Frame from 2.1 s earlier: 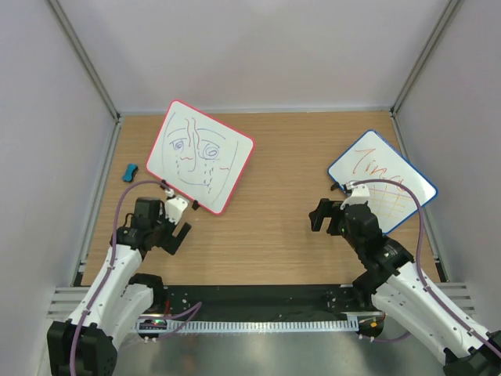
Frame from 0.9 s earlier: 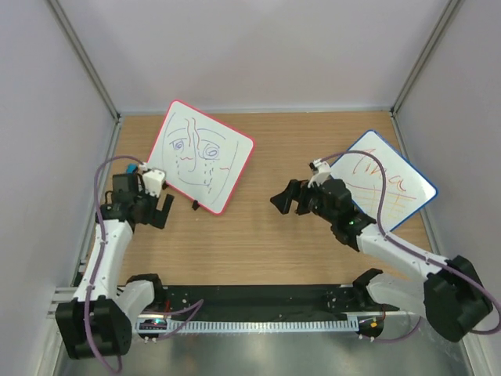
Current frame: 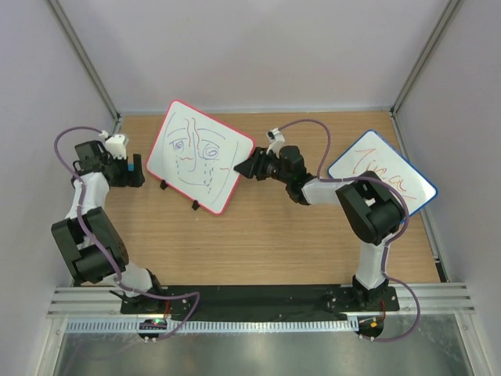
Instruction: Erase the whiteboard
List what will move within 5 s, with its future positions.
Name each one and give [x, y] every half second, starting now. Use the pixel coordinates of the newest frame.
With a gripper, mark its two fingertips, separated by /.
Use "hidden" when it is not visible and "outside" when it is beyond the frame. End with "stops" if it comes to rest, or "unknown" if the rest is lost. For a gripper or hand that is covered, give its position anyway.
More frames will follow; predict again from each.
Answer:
blue eraser: [130, 173] [130, 173] [130, 173] [130, 173] [130, 173] [129, 173] [129, 173] [129, 173] [129, 172] [139, 160] [183, 128]
robot's left gripper: [119, 178]/[143, 179] [112, 175]/[134, 174] [113, 166]/[131, 165] [121, 175]/[135, 175] [123, 172]/[135, 173] [127, 174]/[133, 174] [126, 173]/[136, 173] [126, 173]/[135, 173] [129, 173]/[131, 173] [132, 158]/[133, 158] [182, 128]/[183, 128]

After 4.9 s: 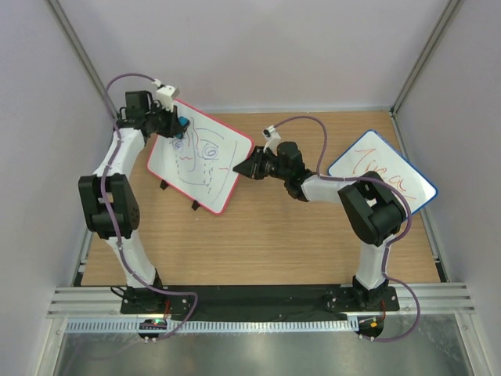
blue eraser: [182, 127] [191, 132] [199, 134] [188, 124] [208, 123] [182, 111] [181, 114] [187, 111] [181, 113] [167, 129] [173, 116]
robot's left gripper: [180, 128]/[181, 128] [192, 134]/[193, 135] [198, 135]/[199, 136] [189, 125]/[190, 126] [208, 124]/[209, 124] [180, 113]/[182, 114] [183, 116]/[184, 117] [194, 118]/[196, 119] [182, 111]/[183, 112] [167, 131]/[168, 132] [175, 115]/[176, 115]

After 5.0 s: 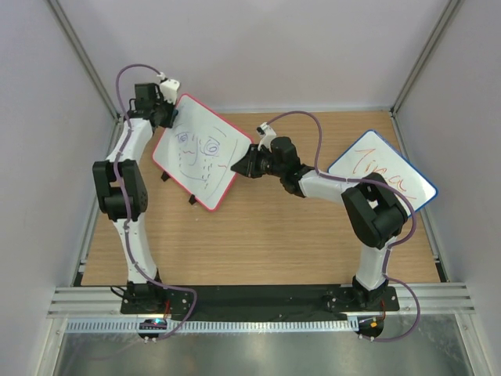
blue eraser: [171, 117] [182, 107] [169, 134] [181, 123] [180, 136] [165, 153] [166, 134] [192, 142] [202, 140] [167, 137] [201, 147]
robot's left gripper: [172, 118]/[174, 119] [183, 108]/[185, 108] [169, 138]/[171, 138] [178, 128]/[179, 129] [182, 135]/[183, 136] [162, 160]/[163, 161] [167, 133]/[168, 134] [190, 141]/[192, 141] [204, 144]/[205, 145] [164, 138]/[165, 138] [203, 150]/[204, 151]

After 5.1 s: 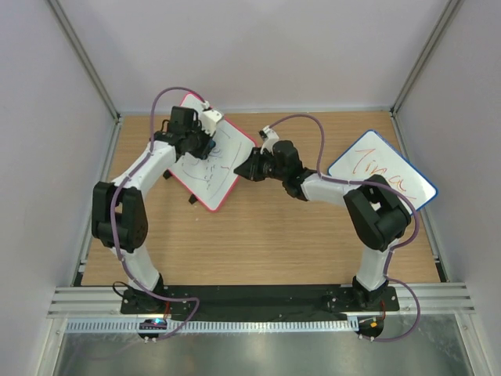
blue eraser: [208, 149] [175, 139] [196, 145] [219, 153] [180, 148] [166, 154] [189, 160] [190, 160] [192, 164] [204, 172] [204, 173]
robot's left gripper: [208, 150]/[209, 151] [183, 136]/[184, 137] [180, 147]/[181, 147] [220, 155]/[222, 156] [182, 150]/[183, 150] [167, 154]/[169, 154] [203, 165]/[205, 165] [197, 163]/[198, 164] [175, 157]/[176, 157] [204, 172]/[205, 173] [207, 175]/[208, 175]

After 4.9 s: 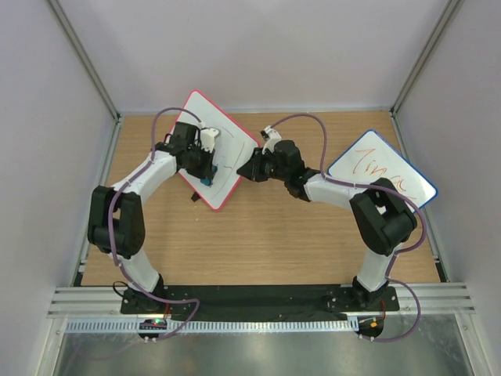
blue eraser: [209, 175] [180, 159] [168, 149] [176, 151] [179, 152] [170, 153] [180, 157] [200, 170] [202, 180] [186, 178] [181, 168]
robot's left gripper: [209, 176]/[211, 176] [176, 160]/[177, 160] [167, 147]/[168, 147] [179, 153]/[180, 153] [180, 152]/[182, 152] [171, 154]/[172, 154] [182, 158]/[184, 158] [207, 175]/[209, 175] [205, 184]/[206, 184] [182, 176]/[184, 176] [183, 168]/[184, 168]

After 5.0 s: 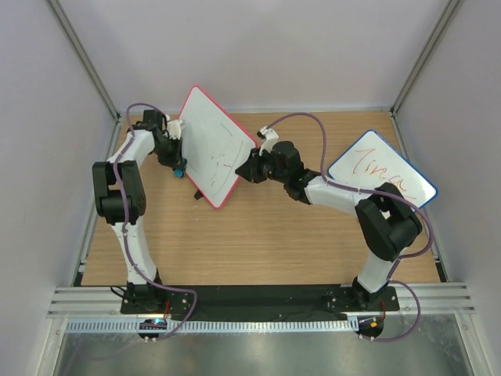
blue eraser: [181, 168] [199, 183] [190, 174] [180, 153] [172, 146] [173, 149] [189, 156] [187, 152] [215, 156] [228, 159] [202, 158]
robot's left gripper: [183, 168]/[184, 169] [205, 185]/[206, 186] [190, 174]/[191, 174] [180, 155]/[181, 155] [170, 143]/[172, 143] [175, 150]/[177, 150] [191, 157]/[192, 157] [190, 154]/[192, 154] [206, 153]/[208, 154] [237, 161]/[239, 162] [203, 157]/[204, 157]

